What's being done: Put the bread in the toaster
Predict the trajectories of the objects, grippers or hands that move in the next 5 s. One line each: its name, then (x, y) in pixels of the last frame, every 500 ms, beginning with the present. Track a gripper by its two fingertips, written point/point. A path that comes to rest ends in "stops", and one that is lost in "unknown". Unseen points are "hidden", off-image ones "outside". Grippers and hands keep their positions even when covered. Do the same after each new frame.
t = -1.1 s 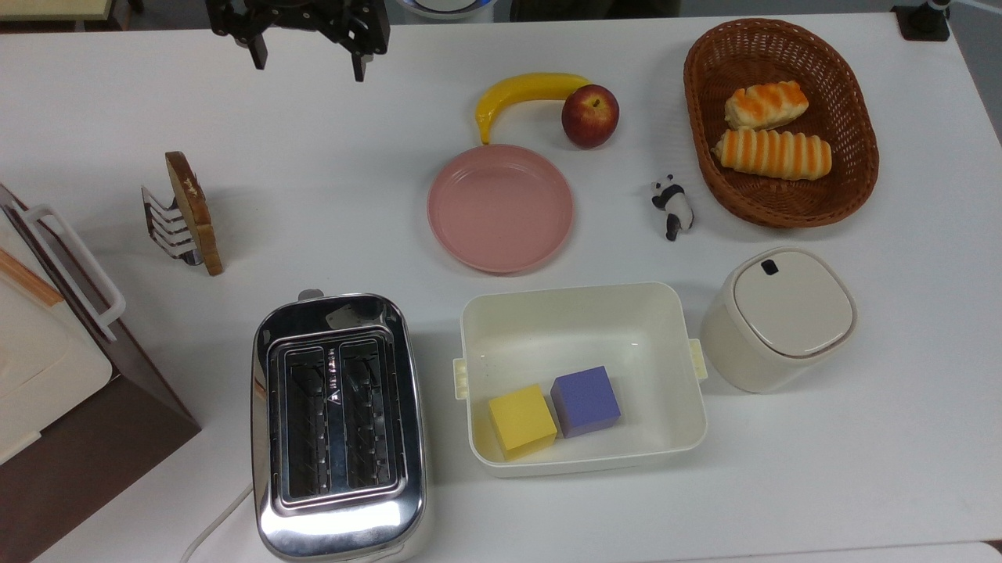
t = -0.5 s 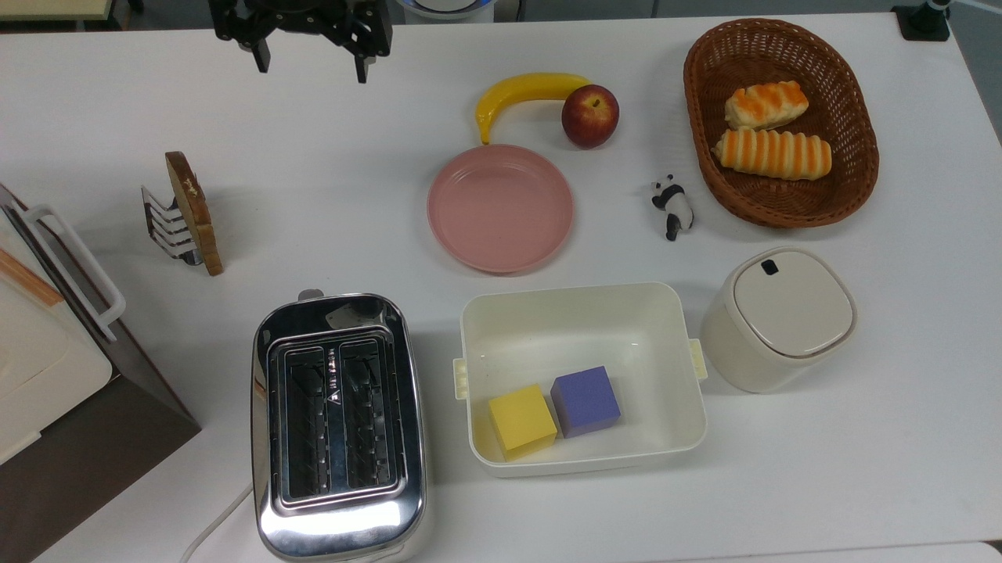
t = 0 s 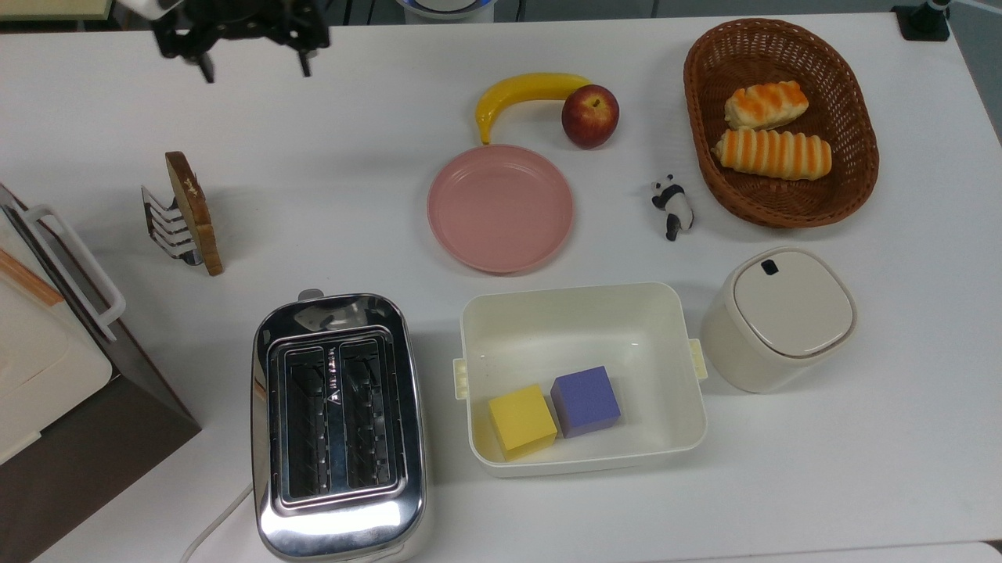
slice of bread: (194, 213) (194, 213) (194, 213) (194, 213) (194, 213) (193, 214) (190, 215) (181, 218) (195, 224) (236, 246) (296, 311)
gripper: (215, 75)/(304, 70) (145, 108)/(227, 106) (126, 133)/(193, 130) (150, 167)/(192, 162) (153, 166)/(184, 162) (150, 168)/(185, 164) (161, 172)/(176, 171) (137, 176)/(149, 175) (164, 169)/(175, 168) (225, 189)/(236, 189) (293, 262)/(303, 262)

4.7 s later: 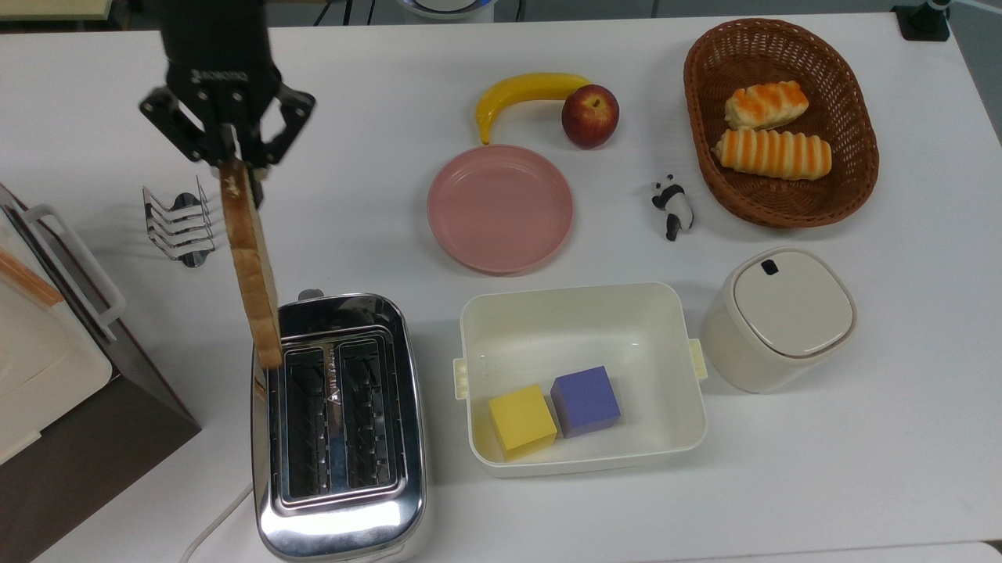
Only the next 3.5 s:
slice of bread: (252, 261) (331, 351) (345, 361) (350, 361) (362, 395) (362, 416) (354, 413) (354, 413)
gripper: (245, 208)/(256, 209) (322, 292)/(333, 293) (341, 306)/(351, 307) (345, 308)/(354, 310) (336, 299)/(366, 303) (306, 285)/(395, 296) (326, 212)/(414, 223) unknown

